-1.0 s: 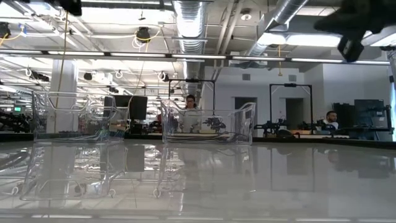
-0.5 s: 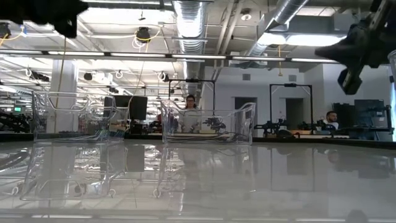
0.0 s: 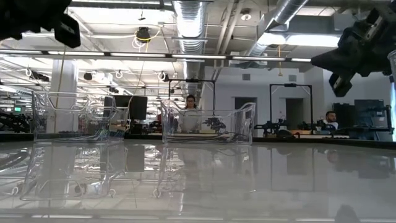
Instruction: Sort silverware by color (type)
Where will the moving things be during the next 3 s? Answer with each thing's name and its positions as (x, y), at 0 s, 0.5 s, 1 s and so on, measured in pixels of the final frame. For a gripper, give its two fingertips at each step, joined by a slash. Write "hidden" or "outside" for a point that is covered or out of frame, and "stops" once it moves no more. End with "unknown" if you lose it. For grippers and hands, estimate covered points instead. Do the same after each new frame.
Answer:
robot's left gripper: outside (77, 11)/(77, 11) (79, 42)/(79, 42) (78, 46)/(78, 46) stops
robot's right gripper: (310, 64)/(310, 64) (315, 58)/(314, 59) stops

